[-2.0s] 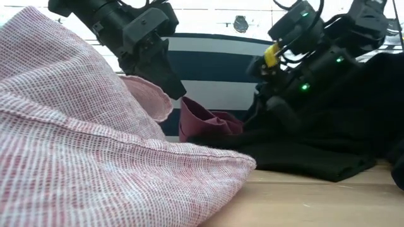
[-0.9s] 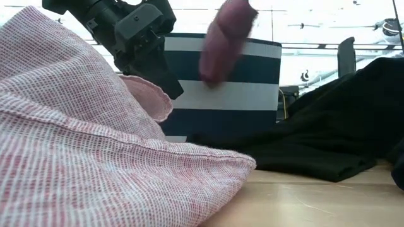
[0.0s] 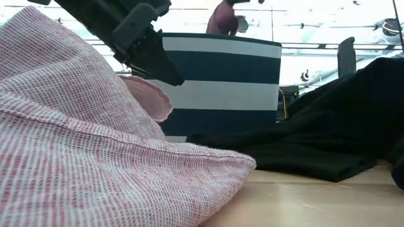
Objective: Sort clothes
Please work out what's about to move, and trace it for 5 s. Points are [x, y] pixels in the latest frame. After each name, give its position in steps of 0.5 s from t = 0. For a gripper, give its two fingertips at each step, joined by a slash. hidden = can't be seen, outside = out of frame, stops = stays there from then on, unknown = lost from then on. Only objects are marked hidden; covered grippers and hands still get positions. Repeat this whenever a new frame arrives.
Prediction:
pink woven shirt: [88, 145] [88, 145] [88, 145] [88, 145] [88, 145] [88, 145] [88, 145] [88, 145] [88, 145] [89, 144] [105, 134]
robot's left gripper: [179, 82]/[183, 82] [178, 83]/[182, 82] [178, 82]/[182, 83] [178, 82]/[182, 82] [181, 81]/[184, 80] [166, 67]/[163, 58] [86, 76]/[88, 78] [82, 98]/[81, 99] [77, 115]/[76, 115] [78, 123]/[78, 123] outside
robot's right gripper: [225, 4]/[225, 4] [188, 48]/[188, 48] [197, 63]/[199, 65] [237, 52]/[240, 55] [276, 16]/[275, 23] [280, 53]/[274, 65] [280, 80]/[273, 89] [282, 82]/[275, 91] [282, 82]/[275, 91] [281, 82]/[274, 91] [281, 78]/[274, 88]

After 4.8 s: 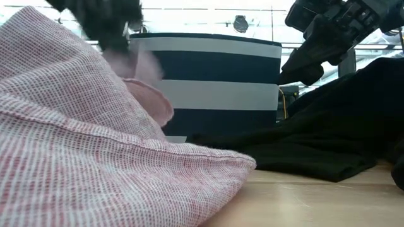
pink woven shirt: [90, 142] [126, 123] [138, 124] [149, 125] [158, 125] [187, 108] [239, 64] [209, 55] [136, 75] [132, 87] [146, 96]
robot's left gripper: [131, 66]/[131, 65] outside outside outside outside outside outside outside outside outside outside
robot's right gripper: [281, 80]/[274, 90] [277, 55]/[268, 70] [255, 19]/[239, 39] [219, 21]/[214, 35] [146, 63]/[151, 71] outside outside outside outside outside outside

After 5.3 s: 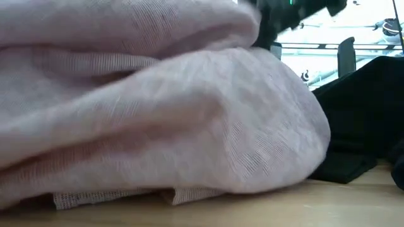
pink woven shirt: [150, 102] [150, 105] [153, 107] [152, 106] [150, 107] [147, 111] [145, 114] [144, 119] [145, 121] [157, 113] [181, 93]
robot's left gripper: [163, 3]/[163, 3] [146, 89]/[146, 89] [140, 86]/[136, 73] [76, 76]/[68, 56] [160, 47]/[158, 29] [175, 67]/[164, 55] [171, 121]/[167, 115] [161, 173]/[146, 183] [159, 176]/[155, 180] [166, 125]/[164, 126] [169, 27]/[169, 25]
robot's right gripper: [214, 55]/[214, 55] [226, 83]/[226, 83] [231, 91]/[231, 91] [230, 104]/[230, 104] [226, 99]/[226, 99] [227, 100]/[227, 100] [227, 100]/[227, 100] [227, 100]/[227, 100] [227, 99]/[227, 99] [231, 79]/[231, 79] outside/[266, 4]

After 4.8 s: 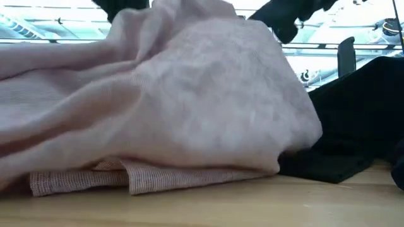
pink woven shirt: [169, 104] [199, 77] [201, 47] [182, 16] [191, 20] [199, 34] hidden hidden hidden hidden hidden
robot's left gripper: [171, 54]/[170, 53] outside outside outside outside [204, 26]/[205, 25] [166, 62]/[167, 62] [186, 53]/[187, 53] [193, 69]/[194, 68] [188, 60]/[189, 60] [183, 59]/[185, 58]
robot's right gripper: [247, 31]/[247, 33] outside [283, 6]/[279, 11] [282, 5]/[279, 11] [276, 7]/[274, 12] [285, 25]/[282, 29] [283, 23]/[280, 27] [276, 20]/[274, 23] stops

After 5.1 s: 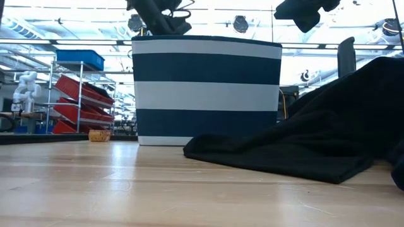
robot's left gripper: [182, 64]/[184, 63] [187, 77]/[191, 75] [189, 51]/[197, 44] [186, 26]/[193, 18] [198, 9]/outside outside [206, 19]/outside [220, 10]/outside [220, 2]/outside [221, 14]/[227, 1] [221, 16]/[226, 3]
robot's right gripper: [276, 19]/[274, 23] [276, 20]/[274, 23] [276, 20]/[274, 24] [276, 20]/[274, 24] [279, 12]/[277, 16] [301, 9]/[297, 15] outside/[393, 34] outside outside outside outside

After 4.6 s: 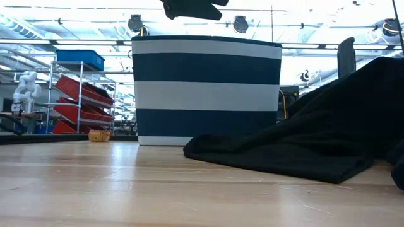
dark navy garment: [399, 167] [399, 167] [399, 167] [399, 167] [399, 167] [399, 167] [399, 167] [399, 167] [399, 167] [386, 152] [353, 113]
robot's left gripper: [221, 16]/[227, 3] [222, 15]/[227, 1] [223, 14]/outside [223, 13]/outside [224, 12]/outside [224, 12]/outside [223, 13]/outside [221, 16]/[223, 2] [221, 16]/[223, 2] outside outside

